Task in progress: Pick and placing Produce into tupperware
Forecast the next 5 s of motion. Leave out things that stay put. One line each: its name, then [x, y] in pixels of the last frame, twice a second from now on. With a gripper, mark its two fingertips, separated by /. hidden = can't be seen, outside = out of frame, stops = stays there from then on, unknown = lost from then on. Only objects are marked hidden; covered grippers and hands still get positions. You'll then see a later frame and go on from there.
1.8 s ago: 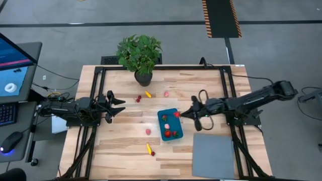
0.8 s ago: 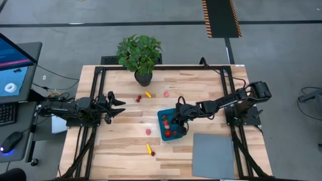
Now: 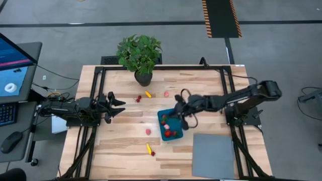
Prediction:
robot's left gripper: [126, 103]/[125, 109] [126, 103]/[125, 108] [126, 103]/[125, 108] [126, 103]/[125, 108] [126, 102]/[125, 107] [127, 104]/[126, 108] [132, 110]/[131, 115] [142, 116]/[142, 122] [150, 127]/[149, 132] [148, 128]/[147, 133] [147, 128]/[147, 133]
robot's right gripper: [168, 116]/[168, 114] [188, 100]/[188, 98] [206, 94]/[206, 92] [207, 99]/[207, 97] [202, 103]/[201, 102] stops

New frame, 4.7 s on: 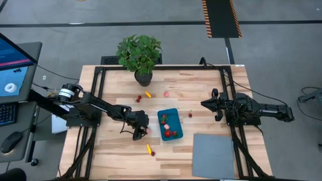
pink strawberry: [148, 132] [148, 126] [148, 120] [142, 112] [119, 100] [115, 101] [119, 101] [123, 101] [123, 96] [121, 92] [121, 95]
robot's left gripper: [147, 128]/[147, 133] [148, 129]/[147, 132] [152, 125]/[152, 128] [145, 108]/[144, 111] [118, 97]/[117, 101] [118, 100]/[118, 103] [125, 103]/[125, 106] [126, 103]/[126, 106] [123, 94]/[125, 97] [122, 91]/[123, 93] [123, 94]/[123, 96]

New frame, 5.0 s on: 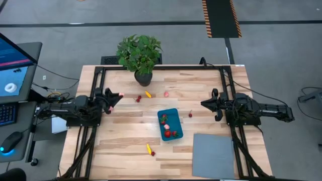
pink strawberry: [121, 95] [122, 95] [122, 94] [125, 94] [136, 97] [154, 107] [164, 118] [165, 121] [168, 121] [171, 120] [174, 119]
robot's left gripper: [123, 94]/[123, 96] [124, 102]/[123, 101] [122, 92]/[122, 93] [127, 94]/[127, 95] [136, 96]/[137, 97] [157, 106]/[157, 109] [166, 118]/[166, 121] [165, 117]/[165, 122] [164, 113]/[165, 119] [152, 103]/[153, 108] [134, 99]/[135, 105]

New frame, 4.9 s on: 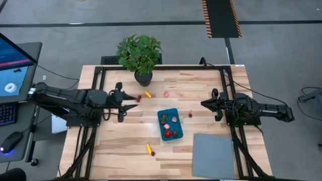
robot's left gripper: [137, 99]/[137, 104] [124, 100]/[124, 106] [122, 102]/[122, 107] [124, 106]/[124, 110] [125, 100]/[125, 105] [125, 99]/[126, 103] [126, 99]/[126, 103] [126, 99]/[126, 103] [126, 100]/[126, 104] stops
robot's right gripper: [201, 104]/[201, 102] [201, 104]/[201, 102] [203, 99]/[203, 98] [202, 96]/[203, 95] [201, 96]/[201, 95] [194, 103]/[194, 101] [187, 102]/[188, 101] [186, 112]/[187, 111] [188, 111]/[190, 111] [188, 114]/[192, 113] [187, 116]/[191, 115]

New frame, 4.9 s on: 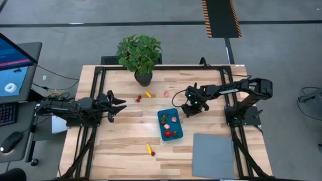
red cherry: [188, 116] [187, 115] [185, 112] [183, 104] [187, 102] [197, 104] [206, 107] [206, 109] [205, 106] [203, 104] [201, 101]
robot's right gripper: [188, 116]/[191, 115] [187, 114]/[188, 114] [184, 113]/[185, 113] [185, 105]/[185, 105] [189, 102]/[189, 101] [200, 103]/[200, 103] [209, 106]/[209, 106] [209, 109]/[208, 108] [208, 110]/[208, 110] [205, 107]/[205, 107] [204, 101]/[204, 101]

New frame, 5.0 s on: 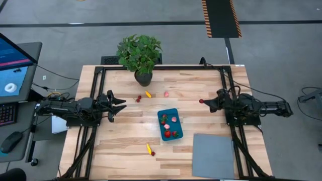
red cherry: [201, 101] [202, 101] [202, 100] [202, 97] [202, 93] [197, 97] [190, 104] [182, 114] [173, 120] [172, 122] [172, 124]
robot's right gripper: [204, 101]/[204, 101] [202, 102]/[202, 102] [204, 101]/[204, 100] [205, 100]/[205, 99] [205, 94]/[205, 93] [199, 97]/[199, 96] [192, 104]/[192, 103] [186, 113]/[186, 112] [174, 122]/[174, 121] [175, 122]/[175, 121] [175, 120]/[175, 119]

